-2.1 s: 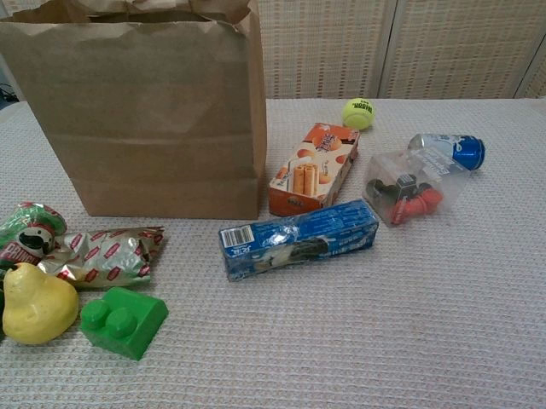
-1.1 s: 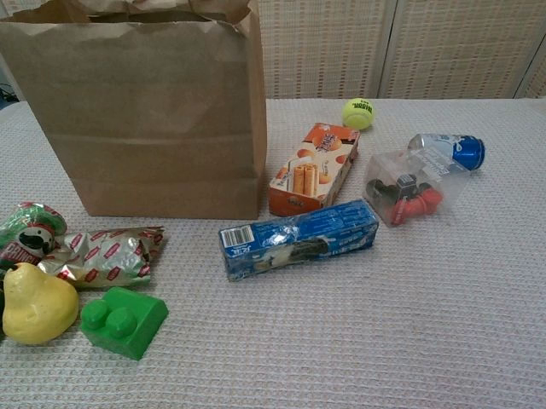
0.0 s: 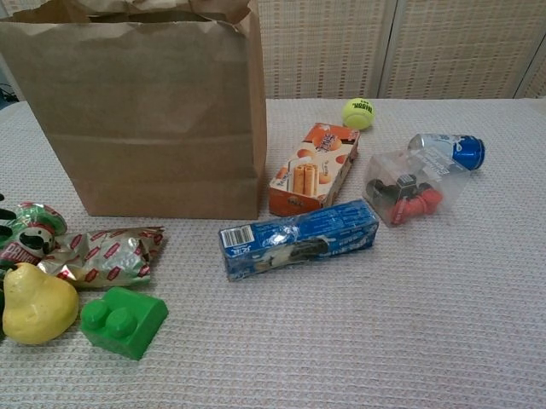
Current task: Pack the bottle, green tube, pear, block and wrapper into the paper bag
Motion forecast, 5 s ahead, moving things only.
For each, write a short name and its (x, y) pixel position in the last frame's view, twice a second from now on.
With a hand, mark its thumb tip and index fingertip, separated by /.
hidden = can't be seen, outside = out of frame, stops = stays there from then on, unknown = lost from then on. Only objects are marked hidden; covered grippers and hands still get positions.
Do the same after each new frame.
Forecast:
clear plastic bottle: hidden hidden hidden hidden hidden hidden hidden hidden (107, 5) (150, 13) hidden

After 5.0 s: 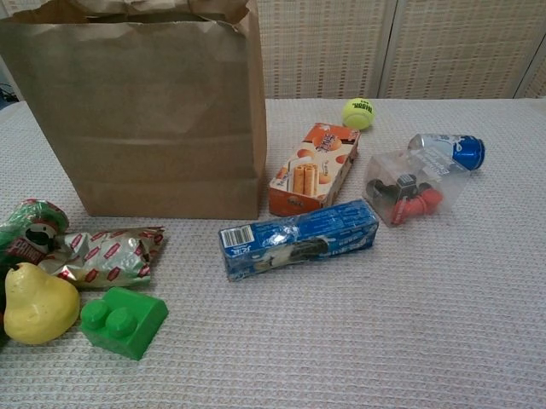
green Pringles tube: (23, 244) (23, 244) (23, 244) (23, 244) (22, 244) (20, 244) (14, 253) (7, 255) hidden hidden hidden
five-fingered robot hand: outside outside (0, 260)/(41, 203) (0, 272)/(96, 229) (0, 261)/(99, 219) (0, 267)/(81, 221) (0, 286)/(57, 244) (0, 291)/(42, 249) outside outside outside

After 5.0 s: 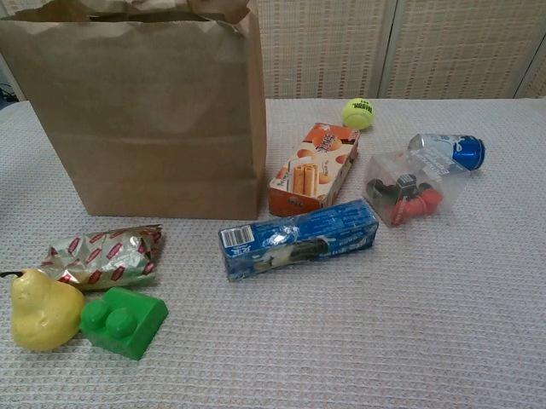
brown paper bag: (147, 104) (147, 104) (150, 104) (153, 86) (186, 84) (189, 101) (189, 101) (189, 101) (189, 101) (189, 101) (183, 95)
five-fingered robot hand: outside outside (136, 10)/(183, 0) (146, 14)/(194, 0) (101, 0)/(149, 0) outside outside (133, 98)/(180, 44) (161, 101)/(201, 59) (155, 110)/(188, 76) (134, 129)/(170, 94)

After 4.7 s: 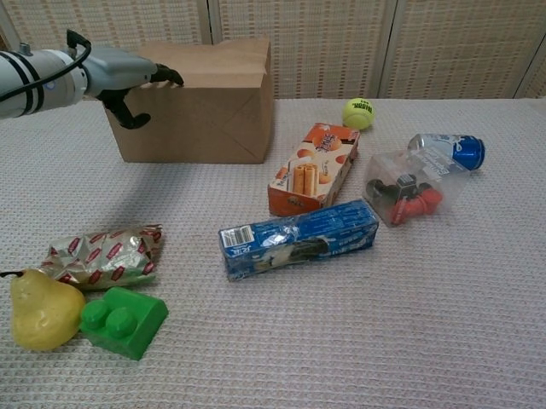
brown paper bag: (189, 101) (179, 91) (166, 82) (156, 76) (147, 72) (138, 101) stops
five-fingered robot hand: (150, 117)/(183, 84) (122, 137)/(161, 101) (94, 164)/(139, 126) (81, 181)/(129, 142) (56, 209)/(107, 169) (48, 228)/(98, 187) (19, 196)/(53, 150) (0, 175)/(15, 120) (0, 281)/(36, 219) (0, 317)/(64, 261) (1, 344)/(86, 298)

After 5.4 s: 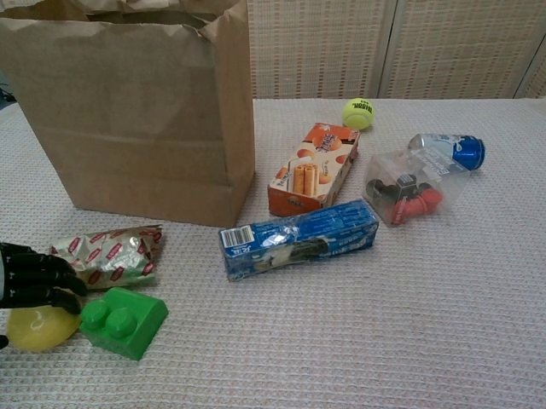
yellow pear: (41, 313) (15, 254) hidden hidden (126, 4) hidden hidden hidden hidden hidden hidden
five-fingered robot hand: (7, 341)/(80, 311) (0, 285)/(48, 245) outside outside (127, 16)/(164, 0) (82, 11)/(134, 0) outside (0, 294)/(17, 233) (10, 332)/(78, 272) (50, 356)/(148, 302) (103, 351)/(192, 307)

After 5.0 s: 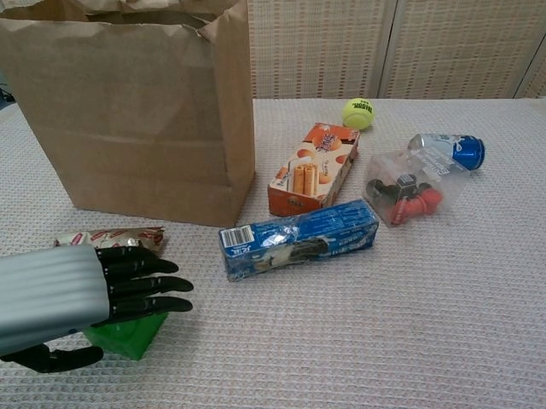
green toy block: (124, 321) (130, 316) (59, 240) hidden (102, 0) hidden hidden hidden hidden hidden hidden
gold and red foil wrapper: (101, 257) (89, 253) (77, 251) (77, 251) (77, 251) (77, 251) (77, 251) (77, 251) (77, 251) (76, 247) (74, 244)
five-fingered robot hand: (102, 352)/(193, 307) (108, 338)/(178, 309) (44, 264)/(97, 234) outside outside (150, 17)/(192, 0) outside outside (35, 254)/(116, 196) (65, 256)/(140, 206) (102, 258)/(169, 219)

